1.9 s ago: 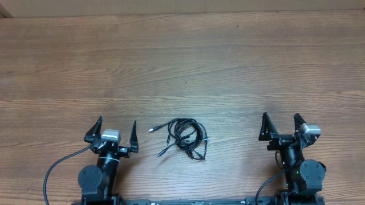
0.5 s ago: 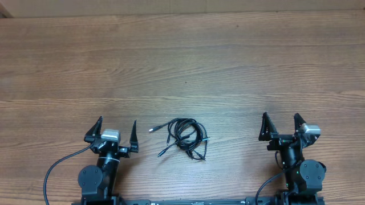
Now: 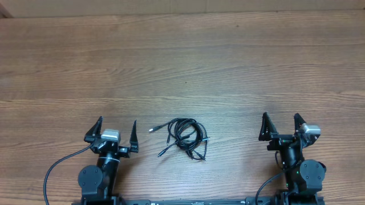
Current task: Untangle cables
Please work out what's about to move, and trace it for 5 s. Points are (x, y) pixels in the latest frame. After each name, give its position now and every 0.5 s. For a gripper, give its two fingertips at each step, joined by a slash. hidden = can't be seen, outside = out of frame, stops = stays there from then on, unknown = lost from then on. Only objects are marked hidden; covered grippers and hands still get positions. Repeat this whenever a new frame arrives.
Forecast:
robot's left gripper: (104, 117)/(135, 122) (104, 117)/(135, 122) (104, 117)/(135, 122) (104, 117)/(135, 122) (104, 117)/(135, 122) (104, 119)/(135, 124) (102, 120)/(134, 126) (100, 112)/(132, 117) (98, 101)/(130, 106) (98, 95)/(130, 99) (102, 93)/(132, 97)

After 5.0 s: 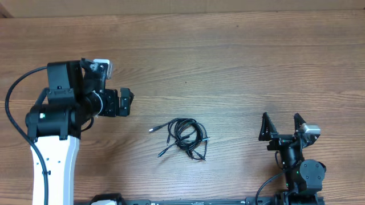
robot's left gripper: (102, 93)/(132, 97) (116, 87)/(145, 93) (127, 91)/(155, 100) (128, 91)/(155, 100) (130, 98)/(158, 107) (142, 100)/(168, 113) (152, 105)/(176, 117) stops

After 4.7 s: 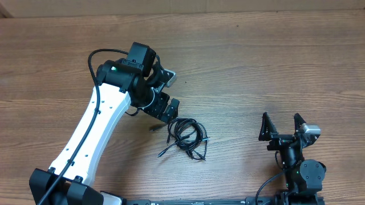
robot's left gripper: (152, 104)/(176, 116) (152, 104)/(176, 116) (152, 104)/(176, 116) (152, 104)/(176, 116) (153, 110)/(177, 121) (163, 111)/(185, 125) (165, 119)/(186, 131) (166, 123)/(188, 133) (169, 122)/(191, 131) (169, 126)/(191, 135) (177, 124)/(195, 131)

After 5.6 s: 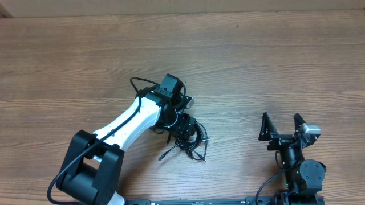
black cable bundle: (187, 137) (187, 137) (187, 137) (188, 138) (192, 133) (197, 128) (202, 122) (202, 123) (201, 123) (202, 122) (204, 118)
robot's left gripper: (176, 128)/(193, 134) (175, 128)/(191, 133) (173, 128)/(188, 133) (175, 131)/(186, 134) (184, 132)/(184, 132) (195, 118)/(195, 118) (198, 113)/(198, 113) (197, 115)/(197, 115) (196, 115)/(196, 115) (196, 115)/(196, 115) (200, 111)/(200, 111)

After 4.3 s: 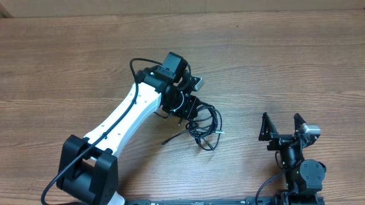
black cable bundle: (201, 124) (203, 120) (205, 116) (209, 107) (213, 99) (218, 79) (227, 62) (234, 54) (238, 53) (238, 55) (218, 48)
robot's left gripper: (196, 115)/(196, 115) (199, 114)/(199, 114) (200, 106)/(200, 106) (202, 99)/(202, 99) (207, 89)/(207, 89) (208, 74)/(208, 74) (214, 53)/(214, 53) (213, 45)/(213, 45) (223, 49)/(223, 49) (223, 49)/(223, 49) (202, 37)/(202, 37)
robot's right gripper: (267, 114)/(295, 114) (266, 114)/(295, 114) (267, 112)/(295, 112) (271, 116)/(298, 113) (251, 122)/(271, 106) (246, 125)/(254, 111) (244, 113)/(249, 108) (250, 91)/(254, 89) (253, 84)/(253, 84) (250, 88)/(250, 88) (248, 98)/(248, 98)

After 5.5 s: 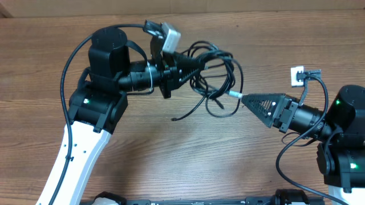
black cable bundle: (213, 75) (216, 93) (218, 104) (221, 108) (224, 111) (222, 108) (221, 108) (217, 103) (208, 91) (204, 84) (197, 77)
robot's left gripper: (203, 65)/(203, 65) (208, 84)/(208, 84) (211, 93)/(211, 93) (221, 104)/(221, 104) (222, 100)/(222, 100) (218, 93)/(218, 93) (217, 94)/(217, 94) (215, 91)/(215, 91) (198, 73)/(198, 74) (188, 63)/(188, 63) (187, 63)/(187, 63)
robot's right gripper: (243, 99)/(247, 97) (242, 103)/(246, 94) (241, 112)/(245, 92) (241, 110)/(244, 98) (243, 103)/(243, 102) (242, 105)/(244, 97) (243, 102)/(243, 100) (243, 100)/(243, 100) (243, 100)/(243, 100) (241, 106)/(241, 106) (238, 112)/(242, 96)

